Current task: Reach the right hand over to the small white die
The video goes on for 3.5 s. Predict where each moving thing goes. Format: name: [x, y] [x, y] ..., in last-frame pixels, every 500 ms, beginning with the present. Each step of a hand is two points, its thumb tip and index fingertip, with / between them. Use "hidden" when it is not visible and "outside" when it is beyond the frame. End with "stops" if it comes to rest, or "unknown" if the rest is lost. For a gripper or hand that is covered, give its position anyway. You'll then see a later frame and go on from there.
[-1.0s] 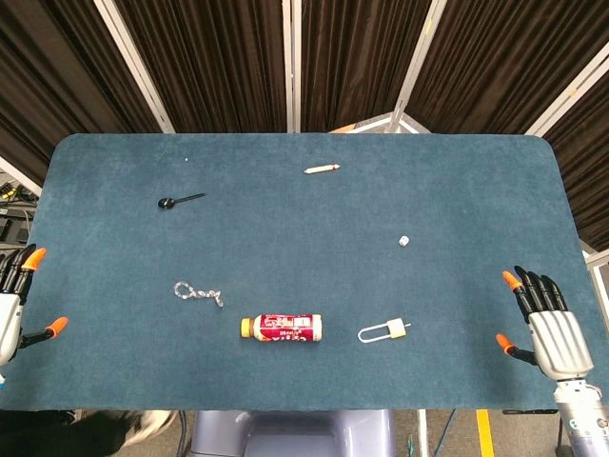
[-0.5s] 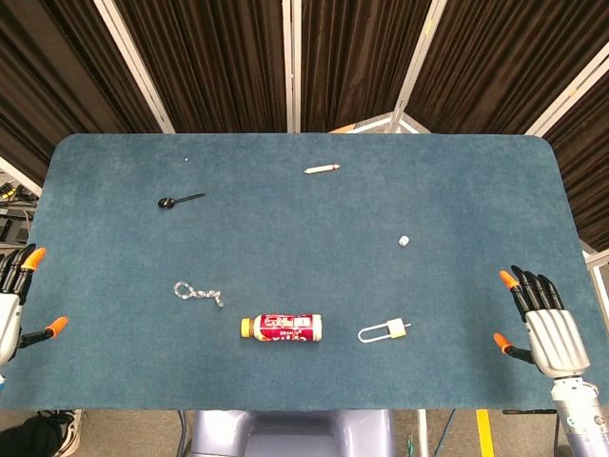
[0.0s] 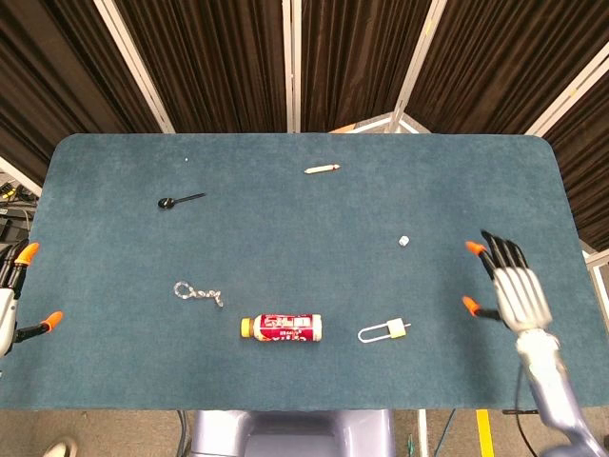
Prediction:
small white die: [403, 241] [403, 241] [403, 241] [403, 241] [403, 241] [400, 239] [392, 239] [374, 259]
right robot hand: [463, 298]/[467, 243] [410, 251]/[409, 224] [402, 249]/[403, 222] [403, 249]/[405, 233] [403, 248]/[405, 235] [401, 244]/[401, 234] [396, 245]/[394, 232] [391, 270]/[387, 240]

